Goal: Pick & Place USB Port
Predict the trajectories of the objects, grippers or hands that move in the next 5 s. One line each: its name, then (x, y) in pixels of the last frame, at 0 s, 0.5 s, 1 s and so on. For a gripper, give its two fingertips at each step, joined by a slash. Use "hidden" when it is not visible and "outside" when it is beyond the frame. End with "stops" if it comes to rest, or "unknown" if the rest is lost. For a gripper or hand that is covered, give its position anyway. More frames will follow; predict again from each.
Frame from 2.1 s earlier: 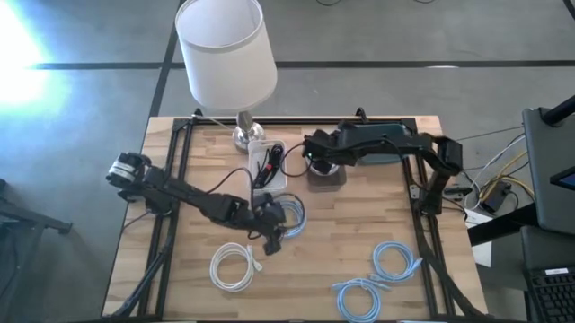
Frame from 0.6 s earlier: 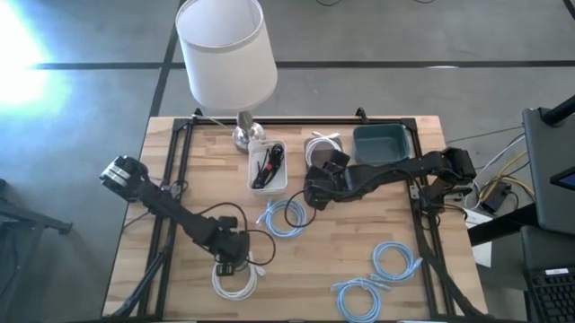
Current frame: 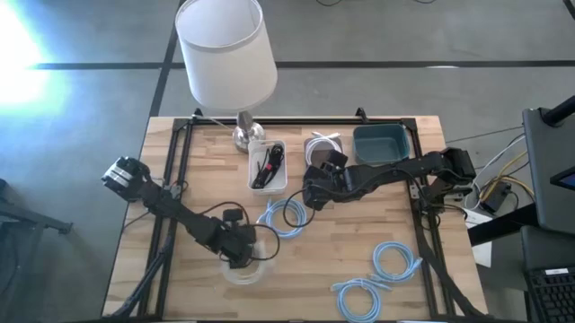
white coiled cable: (245, 263) (263, 239) (276, 220) (280, 214) (280, 213) (280, 213) (281, 211) (283, 210) (288, 196) (297, 174) (307, 157)
robot's left gripper: (249, 241)/(249, 243) (259, 219)/(260, 220) (265, 206)/(266, 207) (264, 198)/(265, 199) (266, 197)/(267, 197) (268, 197)/(268, 198) stops
robot's right gripper: (314, 175)/(317, 171) (306, 188)/(308, 184) (298, 195)/(299, 189) (293, 202)/(295, 195) (287, 204)/(288, 196) (285, 203)/(286, 197) (286, 201)/(286, 199) (290, 195)/(291, 193) (302, 178)/(303, 176) (312, 169)/(313, 167) (319, 156)/(321, 154)

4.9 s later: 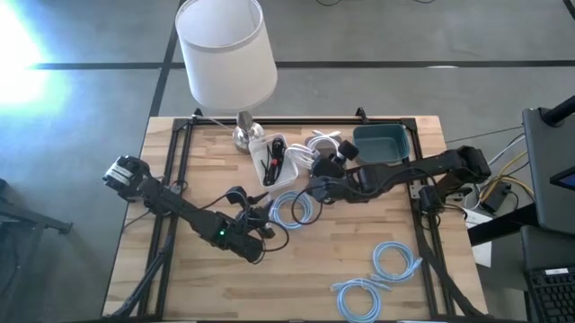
white coiled cable: (305, 157) (319, 157) (329, 153) (330, 152) (332, 153) (333, 158) (333, 159) stops
robot's left gripper: (267, 193)/(272, 200) (268, 195)/(273, 201) (268, 195)/(273, 201) (268, 195)/(273, 201) (269, 196)/(273, 202) (270, 198)/(274, 205) (270, 198)/(274, 205) (270, 194)/(274, 201) (271, 186)/(275, 193) (271, 180)/(275, 186) (271, 178)/(275, 184)
robot's right gripper: (318, 157)/(320, 155) (330, 160)/(332, 159) (336, 161)/(340, 157) (341, 149)/(347, 144) (332, 162)/(337, 155) (313, 181)/(317, 175) (304, 199)/(306, 192) (299, 204)/(301, 198) (302, 205)/(305, 200) (301, 208)/(303, 204) (300, 228)/(301, 222)

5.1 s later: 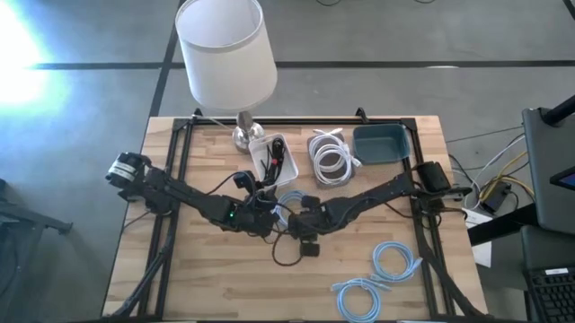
blue coiled cable: (293, 209) (296, 211) (298, 213) (306, 218) (324, 207) (351, 177) (383, 155) (391, 147) (384, 149) (376, 150) (375, 151)
robot's right gripper: (299, 231)/(299, 225) (301, 228)/(301, 223) (302, 228)/(302, 223) (310, 241)/(310, 241) (318, 243)/(318, 243) (346, 191)/(346, 191) (367, 163)/(367, 163) (371, 154)/(371, 154) (371, 151)/(371, 151) stops

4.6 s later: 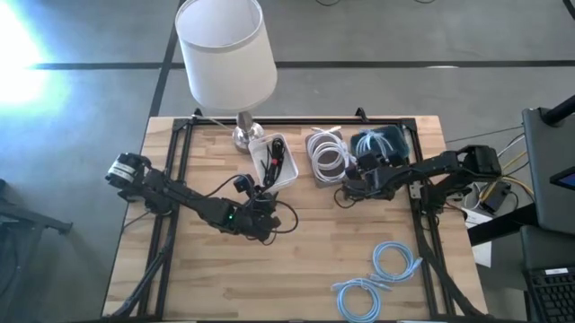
robot's left gripper: (273, 185)/(277, 191) (273, 185)/(277, 191) (273, 185)/(277, 191) (273, 185)/(277, 191) (273, 184)/(277, 191) (279, 178)/(283, 185) (287, 177)/(290, 184) (297, 176)/(300, 184) (305, 177)/(307, 185) stops
robot's right gripper: (369, 151)/(371, 150) (368, 151)/(373, 149) (361, 150)/(366, 147) (347, 157)/(352, 153) (339, 187)/(343, 182) (366, 229)/(371, 226) (373, 253)/(378, 251) (372, 275)/(378, 273) (374, 273)/(381, 271) (377, 268)/(383, 265) (375, 267)/(381, 263)

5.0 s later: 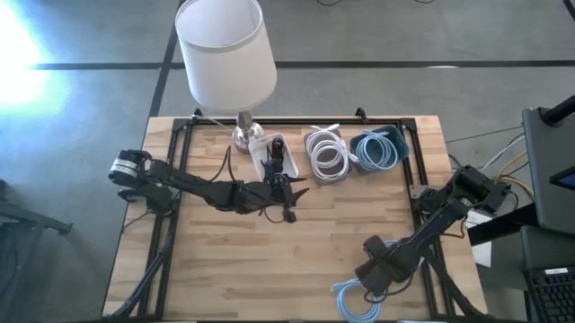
blue coiled cable: (395, 260) (385, 247) (374, 234) (363, 206) (367, 170) (376, 152) (387, 147) (385, 150) stops
robot's left gripper: (305, 178)/(308, 186) (305, 178)/(308, 186) (305, 178)/(307, 186) (298, 184)/(301, 192) (293, 195)/(296, 203) (292, 201)/(294, 208) stops
robot's right gripper: (375, 267)/(381, 263) (372, 263)/(375, 260) (361, 249)/(362, 248) (346, 222)/(346, 221) (350, 185)/(351, 184) (359, 154)/(360, 154) (370, 154)/(370, 154) (366, 157)/(367, 157) (369, 158)/(370, 158) (368, 161)/(372, 158) (358, 158)/(364, 154)

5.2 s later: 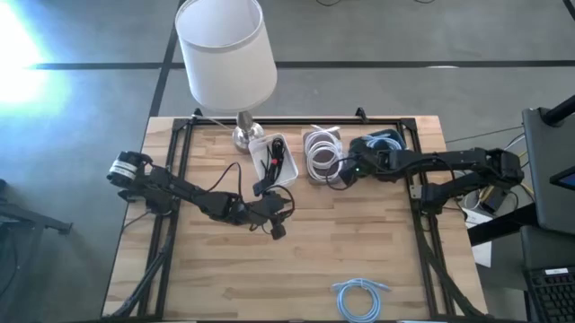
robot's left gripper: (291, 202)/(294, 209) (291, 202)/(294, 209) (297, 199)/(299, 206) (302, 190)/(304, 198) (302, 184)/(305, 192) stops
robot's right gripper: (351, 160)/(357, 156) (340, 182)/(345, 176) (340, 211)/(344, 205) (335, 269)/(335, 261) (335, 287)/(333, 280) (352, 287)/(352, 280) (350, 288)/(350, 281) (354, 288)/(354, 282) (351, 285)/(351, 278) (355, 287)/(355, 280) (356, 280)/(357, 273)

